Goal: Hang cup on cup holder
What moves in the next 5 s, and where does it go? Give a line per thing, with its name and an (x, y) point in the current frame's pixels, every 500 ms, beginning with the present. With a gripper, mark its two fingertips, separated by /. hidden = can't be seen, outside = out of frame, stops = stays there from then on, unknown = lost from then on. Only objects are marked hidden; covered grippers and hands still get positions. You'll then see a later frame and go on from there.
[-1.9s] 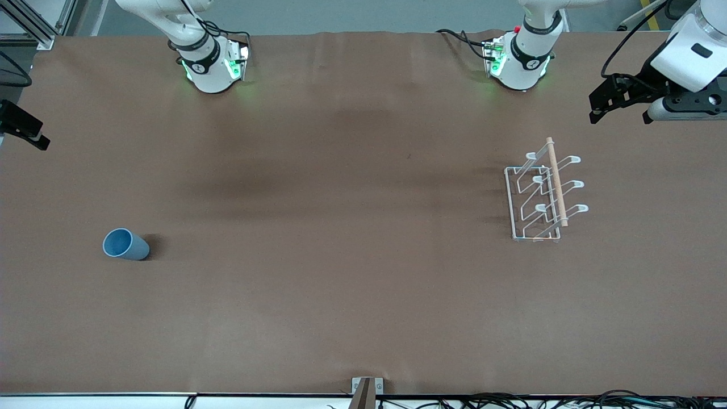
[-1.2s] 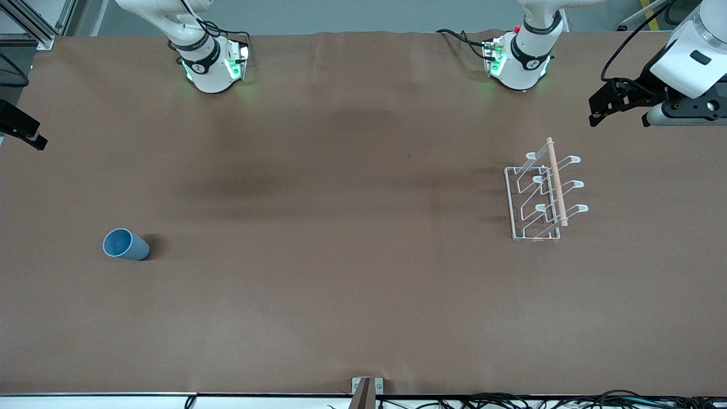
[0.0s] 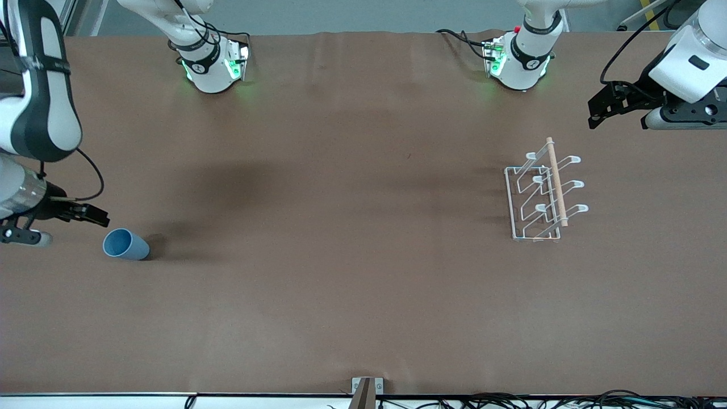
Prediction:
blue cup: (126, 244) (126, 244) (126, 244) (126, 244) (129, 243) (122, 243) (184, 220) (239, 195) (294, 170) (322, 159) (326, 159)
robot's left gripper: (592, 125)/(640, 125) (591, 124)/(639, 124) (590, 124)/(639, 124) (591, 125)/(639, 125) (591, 124)/(639, 124) (591, 125)/(640, 125) (588, 133)/(635, 134) (527, 132)/(569, 152) (419, 122)/(454, 154) (361, 105)/(391, 140) (330, 124)/(352, 157)
robot's right gripper: (70, 218)/(105, 223) (79, 226)/(108, 231) (98, 231)/(124, 235) (98, 234)/(119, 238) (113, 238)/(115, 239) (105, 242)/(107, 242) (167, 219)/(168, 219) (233, 191)/(233, 191) (284, 173)/(284, 172) (313, 160)/(313, 159) (314, 160)/(314, 159)

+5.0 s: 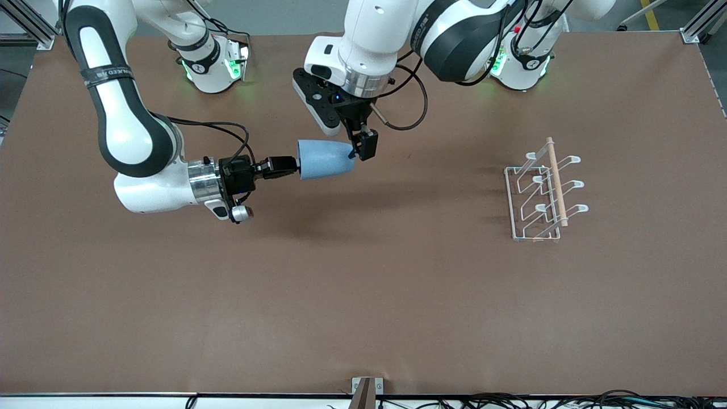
blue cup: (326, 159) (326, 159) (328, 158) (333, 159) (372, 166) (466, 182) (540, 179) (577, 169) (595, 169) (576, 189) (552, 193)
robot's left gripper: (329, 125)/(351, 158) (323, 132)/(341, 165) (320, 148)/(335, 179) (322, 152)/(333, 179) (353, 150)/(365, 177) (447, 168)/(462, 198) (541, 170)/(560, 201) (581, 150)/(596, 183) (594, 155)/(605, 187) (578, 176)/(588, 206) (558, 181)/(568, 208)
robot's right gripper: (314, 160)/(314, 160) (314, 160)/(315, 160) (316, 157)/(316, 157) (316, 158)/(316, 157) (309, 164)/(310, 159) (273, 208)/(281, 202) (201, 236)/(221, 230) (126, 241)/(157, 236) (124, 237)/(162, 231) (86, 203)/(129, 196) (53, 177)/(99, 171)

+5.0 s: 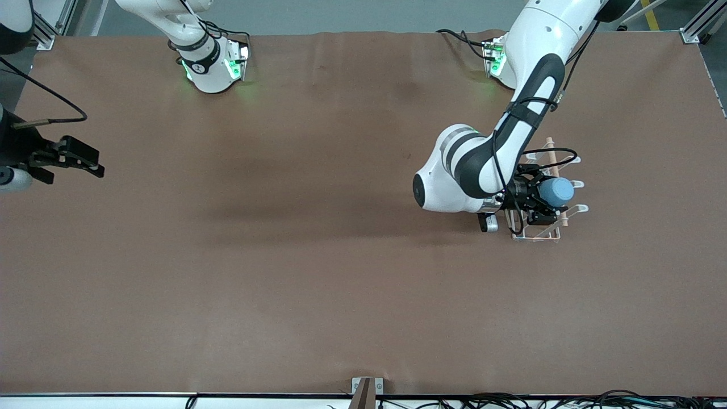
blue cup: (552, 193) (550, 196) (549, 197) (547, 198) (543, 203) (538, 209) (533, 215) stops
robot's left gripper: (558, 181)/(567, 208) (558, 184)/(567, 211) (555, 186)/(565, 212) (554, 187)/(563, 213) (552, 186)/(562, 215) (552, 186)/(562, 217) (551, 187)/(565, 218) (562, 182)/(595, 209) (532, 203)/(573, 224) (526, 200)/(575, 208) (573, 182)/(625, 185)
robot's right gripper: (54, 178)/(100, 172) (54, 162)/(99, 157) (49, 163)/(95, 158) (42, 159)/(89, 155) stops

